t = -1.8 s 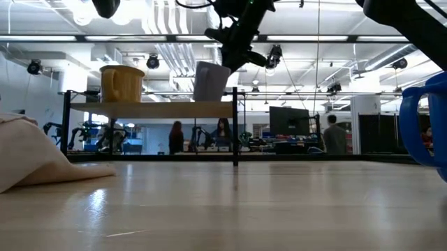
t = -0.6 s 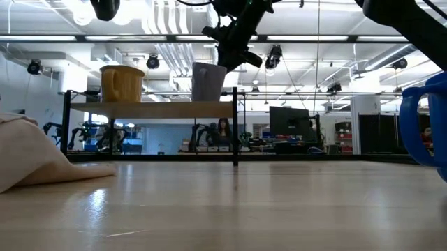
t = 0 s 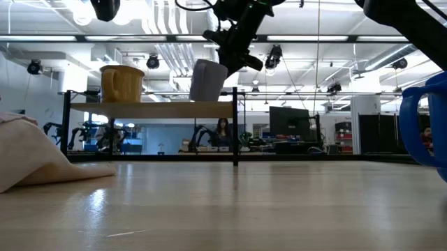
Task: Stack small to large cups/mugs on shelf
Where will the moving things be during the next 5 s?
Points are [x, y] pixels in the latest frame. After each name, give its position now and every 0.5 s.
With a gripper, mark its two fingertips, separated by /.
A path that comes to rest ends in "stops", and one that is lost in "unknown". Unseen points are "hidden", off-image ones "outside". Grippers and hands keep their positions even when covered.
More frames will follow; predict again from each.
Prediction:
gray mug: [208, 82] [207, 84] [207, 84] [207, 84] [203, 83] [200, 83] [198, 83] [196, 83] [193, 84] [191, 84] [189, 84]
robot's left gripper: outside outside outside [158, 44]/[161, 41] [161, 50]/[164, 47] [162, 50]/[165, 47] stops
robot's right gripper: [219, 81]/[220, 82] [215, 79]/[221, 82] [216, 71]/[221, 74] [235, 76]/[235, 76] [223, 78]/[223, 78] [216, 74]/[216, 74] [228, 80]/[228, 80] [214, 74]/[214, 74] [205, 79]/[205, 79] [210, 82]/[210, 82] [207, 86]/[207, 86]

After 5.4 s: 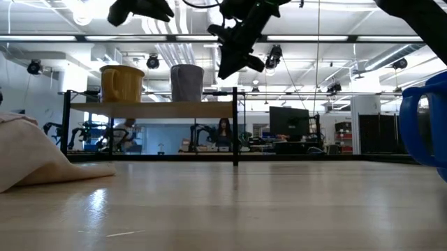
gray mug: [186, 84] [186, 84] [186, 84] [186, 84] [183, 84] [177, 84] [170, 83] [162, 83] [166, 84] stops
robot's left gripper: [169, 19]/[172, 16] [174, 37]/[177, 35] [172, 62]/[176, 61] [170, 71]/[177, 68] [172, 80]/[177, 78] [170, 79]/[170, 79] [158, 78]/[158, 78] [151, 77]/[152, 77] [154, 77]/[158, 76] [150, 68]/[155, 67] [150, 63]/[155, 61]
robot's right gripper: [219, 78]/[221, 79] [229, 61]/[236, 66] [242, 42]/[251, 48] [245, 50]/[254, 56] [246, 53]/[255, 58] [245, 53]/[255, 58] [245, 53]/[254, 58] [245, 53]/[254, 58] [246, 55]/[255, 60] [236, 55]/[243, 61] [200, 64]/[204, 69]

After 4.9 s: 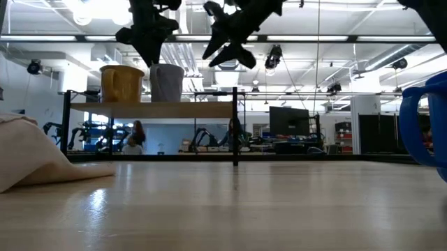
robot's left gripper: [150, 66]/[155, 64] [144, 45]/[149, 43] [141, 38]/[146, 36] [147, 40]/[152, 38] [147, 40]/[151, 38] [147, 40]/[151, 38] [149, 37]/[154, 34] [180, 7]/[183, 1] [181, 9]/[183, 1] [169, 3]/outside [165, 1]/outside
robot's right gripper: [205, 61]/[210, 67] [182, 72]/[186, 76] [187, 83]/[190, 85] [188, 79]/[191, 82] [185, 76]/[188, 79] [181, 72]/[184, 74] [199, 76]/[202, 78] [267, 38]/[270, 39] [339, 6]/[342, 10] outside outside

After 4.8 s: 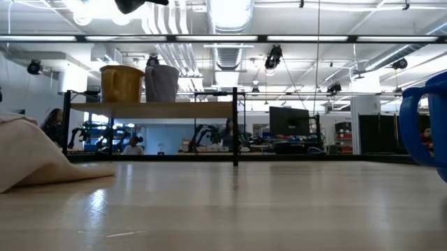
blue mug: [437, 127] [437, 127] [437, 127] [437, 127] [430, 119] [397, 79] [344, 60] [269, 65] [225, 63] [230, 44] [207, 95]
robot's left gripper: [165, 1]/outside [166, 2]/outside [166, 2]/outside [167, 2]/outside [166, 2]/outside [166, 2]/outside outside outside outside [156, 5]/outside outside
robot's right gripper: outside outside outside outside outside outside [324, 62]/[324, 62] [243, 55]/[243, 55] [224, 73]/[224, 73] [235, 57]/[235, 57] [211, 107]/[211, 107]

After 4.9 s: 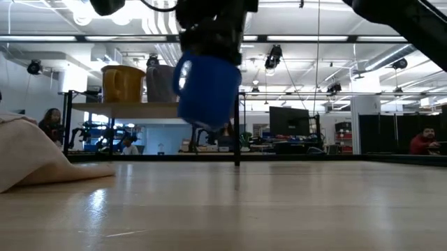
blue mug: [207, 91] [203, 113] [199, 134] [186, 140] [179, 140] [179, 140] [179, 140] [179, 140] [179, 140] [184, 117] [191, 77]
robot's left gripper: outside outside outside outside [65, 6]/outside [128, 64]/[126, 57] [159, 87]/[162, 78] [163, 111]/[166, 104] [171, 115]/[174, 109] [173, 124]/[173, 123] [183, 80]/[183, 80]
robot's right gripper: [218, 101]/[218, 101] [212, 129]/[213, 130] [223, 136]/[224, 137] [205, 129]/[210, 131] [196, 82]/[205, 87] [239, 3]/[252, 11] outside/[266, 8] outside/[271, 3] outside/[272, 4] outside outside

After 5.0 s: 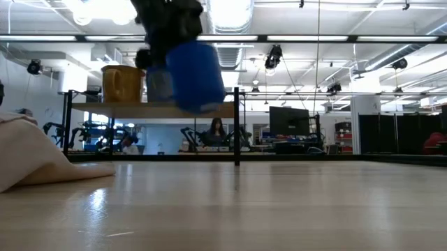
blue mug: [191, 77] [201, 70] [206, 69] [203, 79] [203, 80] [203, 81] stops
robot's left gripper: [183, 80]/[183, 80] [182, 51]/[182, 51] [188, 71]/[188, 71] [189, 75]/[189, 75] [189, 76]/[189, 76] [189, 77]/[189, 77] [188, 77]/[192, 76] [184, 62]/[188, 60] [171, 55]/[173, 54] [179, 64]/[179, 64] [182, 71]/[182, 71]

